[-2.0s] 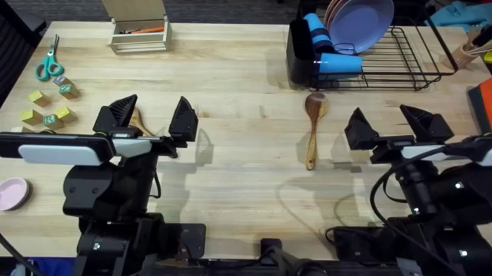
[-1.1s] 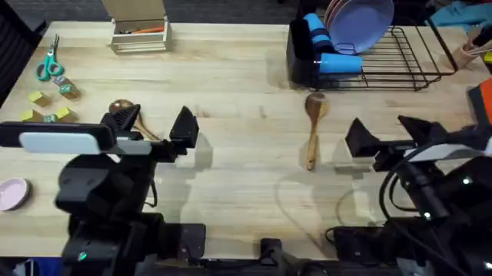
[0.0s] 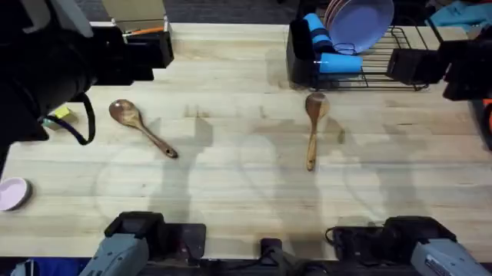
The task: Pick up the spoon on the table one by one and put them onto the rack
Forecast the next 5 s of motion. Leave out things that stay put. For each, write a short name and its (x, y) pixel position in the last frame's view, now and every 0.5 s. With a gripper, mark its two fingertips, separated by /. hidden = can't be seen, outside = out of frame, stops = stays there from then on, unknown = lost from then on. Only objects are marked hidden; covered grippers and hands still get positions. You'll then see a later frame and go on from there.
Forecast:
wooden spoon: (141, 127) (141, 127) (141, 127) (141, 127) (141, 127) (141, 127) (141, 127) (142, 126) (158, 116) (199, 85) (251, 46)
robot's left gripper: (95, 40)/(153, 40) (93, 53)/(150, 50) (45, 90)/(95, 62) (78, 114)/(118, 87) (106, 131)/(139, 109) (118, 133)/(146, 111) (127, 134)/(150, 115) (139, 124)/(144, 120) (143, 119)/(143, 119) (199, 65)/(200, 65) outside
robot's right gripper: (398, 53)/(453, 52) (393, 55)/(445, 54) (386, 58)/(436, 56) stops

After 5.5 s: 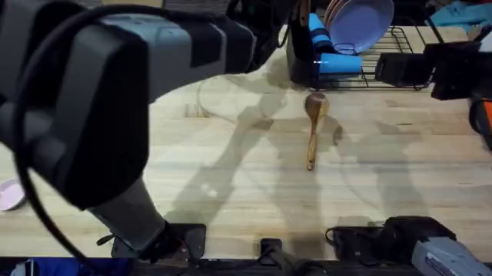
wooden spoon: (302, 6) (301, 9) (301, 12) (300, 12) (300, 11) (299, 12) hidden hidden (291, 17) stops
robot's left gripper: outside outside outside outside (299, 11)/(299, 11) (297, 15)/(297, 15) (281, 22)/(310, 20) (268, 23)/(305, 20) (190, 38)/(231, 34) (158, 47)/(206, 49) (141, 46)/(190, 49)
robot's right gripper: (383, 59)/(432, 58) (383, 59)/(432, 58) (383, 59)/(432, 58) (383, 59)/(432, 58) (383, 59)/(432, 58) (383, 59)/(432, 58) (383, 59)/(432, 58) (383, 61)/(432, 59) (383, 61)/(432, 59) (382, 61)/(429, 60) (370, 69)/(411, 75)

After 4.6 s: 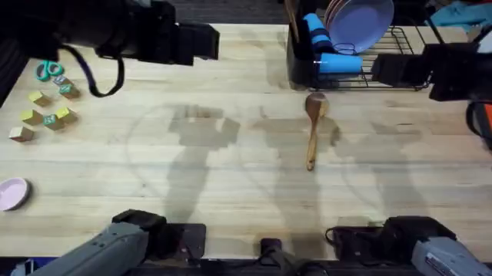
wooden spoon: (314, 128) (314, 128) (314, 128) (314, 128) (314, 128) (314, 128) (314, 128) (314, 128) (314, 129) (317, 131) (323, 134)
robot's left gripper: (154, 45)/(203, 49) (137, 47)/(187, 50) (134, 48)/(184, 51) stops
robot's right gripper: (378, 60)/(425, 61) (370, 70)/(410, 77) (353, 81)/(393, 87) (321, 103)/(362, 105) (315, 109)/(354, 111) (309, 109)/(347, 111) (310, 109)/(346, 119) (307, 112)/(341, 123) (303, 122)/(319, 127) (313, 126)/(314, 126) (321, 131)/(321, 131)

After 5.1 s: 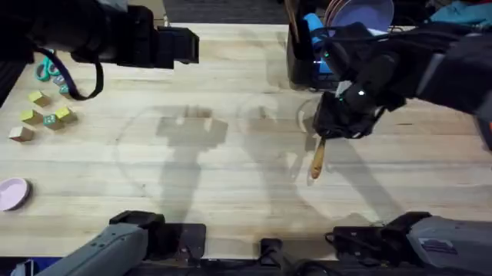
wooden spoon: (324, 135) (333, 134) (326, 82) (327, 32) (326, 17) (319, 17) (312, 17) (307, 17) (303, 19) (302, 22) (300, 25)
robot's right gripper: (325, 131)/(325, 131) (335, 128)/(335, 128) (328, 96)/(328, 96) (340, 6)/(341, 6) outside outside outside outside outside outside (305, 27)/(305, 27)

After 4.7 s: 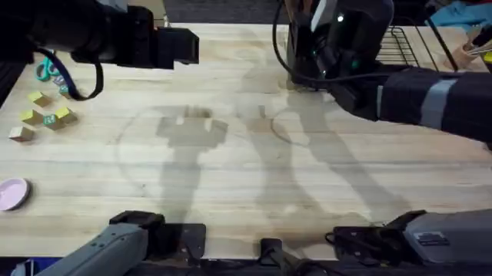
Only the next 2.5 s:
wooden spoon: (301, 23) (300, 26) (294, 27) (290, 26) stops
robot's right gripper: (308, 10)/(308, 10) (304, 32)/(305, 32) (296, 35)/(312, 32) (303, 20)/(327, 15) (327, 49)/(375, 35) (359, 61)/(413, 55)

